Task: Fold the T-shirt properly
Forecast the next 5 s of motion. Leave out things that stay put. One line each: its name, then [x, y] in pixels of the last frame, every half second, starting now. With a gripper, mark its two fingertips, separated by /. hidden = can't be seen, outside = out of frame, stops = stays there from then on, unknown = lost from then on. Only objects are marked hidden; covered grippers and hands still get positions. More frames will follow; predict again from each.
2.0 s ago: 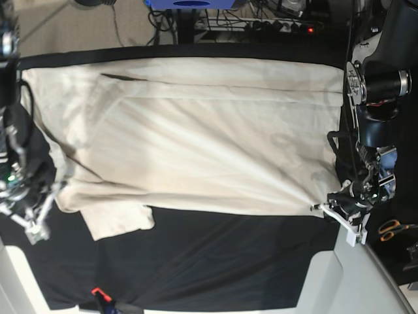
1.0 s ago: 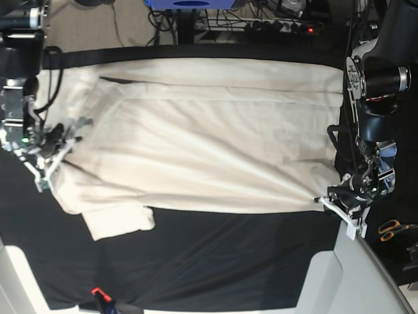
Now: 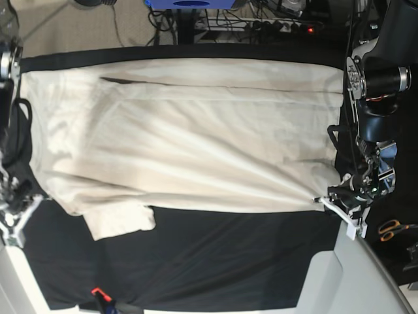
cream T-shirt: [184, 137] [184, 137] [184, 137] [185, 140] [185, 139] [182, 136] [179, 132] [175, 127] [171, 122] stops
robot's left gripper: [329, 212]/[329, 212] [329, 211]/[329, 212] [328, 205]/[328, 205] [331, 219]/[330, 219] [331, 215]/[330, 215] [334, 203]/[333, 203] [336, 206]/[335, 206] [342, 191]/[341, 191] [330, 158]/[329, 158] [330, 152]/[329, 152] [330, 151]/[329, 151]
robot's right gripper: [30, 217]/[29, 217] [57, 205]/[41, 208] [53, 197]/[48, 198] [49, 206]/[48, 206] [38, 192]/[37, 192] [37, 193]/[36, 193] [39, 196]/[38, 197] [39, 175]/[39, 176] [50, 153]/[43, 156] [56, 201]/[44, 207] [87, 209]/[76, 212]

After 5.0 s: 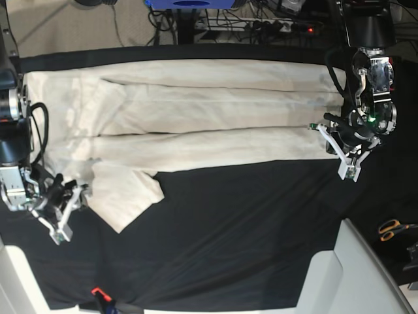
cream T-shirt: [171, 122] [171, 122] [172, 122] [178, 131] [182, 138] [181, 129] [181, 120] [180, 113] stops
robot's left gripper: [330, 151]/[329, 151] [330, 151]/[329, 151] [331, 154]/[330, 154] [335, 184]/[334, 183] [341, 202]/[340, 202] [336, 176]/[335, 175] [332, 149]/[332, 149] [332, 134]/[332, 134] [330, 136]/[329, 135] [329, 133]/[328, 133] [326, 131]/[326, 131]
robot's right gripper: [87, 209]/[76, 212] [96, 193]/[85, 197] [96, 203]/[96, 204] [74, 233]/[74, 234] [61, 231]/[61, 231] [50, 198]/[49, 198] [57, 155]/[56, 155] [67, 132]/[66, 132] [68, 132]/[67, 132] [62, 122]/[62, 122] [69, 109]/[69, 109]

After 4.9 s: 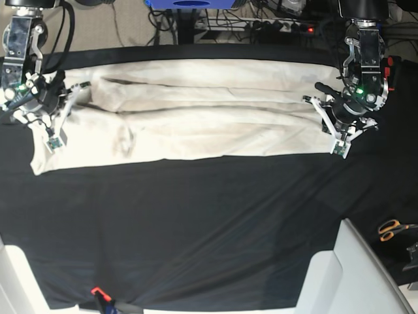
robot's left gripper: [327, 131]/[326, 131] [327, 131]/[326, 131] [327, 131]/[326, 131] [327, 131]/[326, 130] [327, 131]/[327, 130] [327, 129]/[326, 129] [327, 128]/[326, 127] [327, 127]/[326, 127] [329, 124]/[327, 123] [353, 150]/[322, 139] [340, 122]/[340, 122]
robot's right gripper: [68, 115]/[68, 115] [67, 109]/[67, 109] [63, 97]/[51, 99] [54, 157]/[48, 159] [66, 113]/[65, 113] [46, 167]/[46, 167] [41, 154]/[41, 154] [32, 160]/[32, 160] [32, 164]/[32, 164] [37, 148]/[37, 148] [38, 138]/[38, 138]

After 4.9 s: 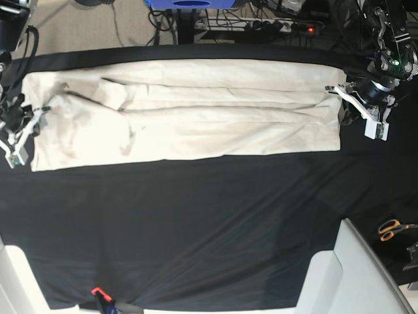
cream T-shirt: [180, 112] [180, 112] [181, 112] [181, 112] [181, 112] [181, 112] [181, 111] [167, 111] [149, 112] [140, 112] [137, 112]
robot's left gripper: [342, 123]/[342, 123] [337, 113]/[337, 113] [348, 123]/[348, 123] [372, 100]/[348, 105] [353, 113]/[329, 121] [332, 113]/[319, 116] [324, 117]/[322, 117] [296, 122]/[293, 122] [209, 121]/[205, 119] [176, 122]/[173, 121] [157, 122]/[154, 120]
robot's right gripper: [38, 137]/[38, 137] [38, 138]/[38, 138] [38, 137]/[38, 138] [39, 133]/[38, 133] [39, 134]/[39, 134] [39, 134]/[39, 134] [40, 129]/[39, 129] stops

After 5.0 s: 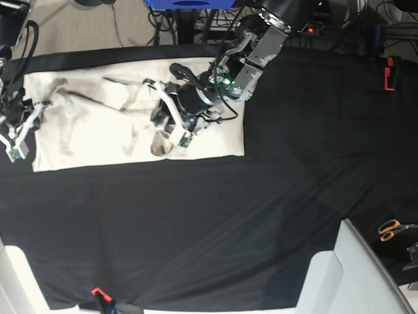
cream T-shirt: [137, 112] [137, 112] [137, 112] [137, 112] [137, 112] [137, 112] [137, 112] [137, 112] [137, 112] [137, 112] [127, 112]
robot's left gripper: [157, 122]/[154, 120] [154, 127]/[151, 125] [149, 125]/[128, 112] [102, 134]/[81, 116] [181, 127]/[181, 127] [160, 104]/[160, 104] [173, 124]/[173, 124] [341, 86]/[341, 86] [332, 54]/[332, 54] [331, 58]/[331, 58] [331, 59]/[331, 59]
robot's right gripper: [39, 131]/[38, 131] [39, 131]/[38, 131] [38, 131]/[38, 131] [39, 131]/[38, 131] [38, 131]/[38, 131] [38, 131]/[38, 131] [28, 135]/[27, 135] [18, 146]/[5, 139] [24, 130]/[13, 117] [53, 130]/[39, 119] [56, 115]/[55, 114]

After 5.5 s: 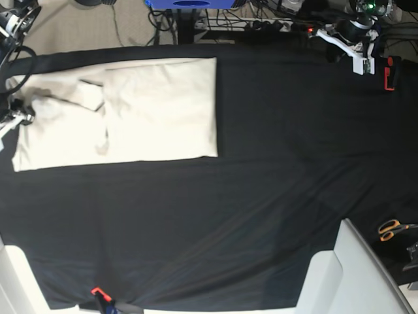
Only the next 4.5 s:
cream T-shirt: [117, 113] [120, 113] [129, 112] [138, 112] [145, 112] [151, 111] [155, 111] [158, 111] stops
robot's left gripper: [331, 62]/[331, 62] [306, 62]/[306, 62] [308, 63]/[308, 63] [308, 62]/[308, 62] [307, 62]/[307, 62] [307, 62]/[307, 62] [307, 65]/[307, 65] stops
robot's right gripper: [30, 123]/[28, 123] [45, 130]/[42, 130] [88, 125]/[86, 126] [129, 121]/[127, 122] [149, 122]/[146, 123] [167, 119]/[165, 120] [182, 113]/[179, 114] [197, 116]/[195, 117] [207, 110]/[187, 115] [187, 138]/[183, 139]

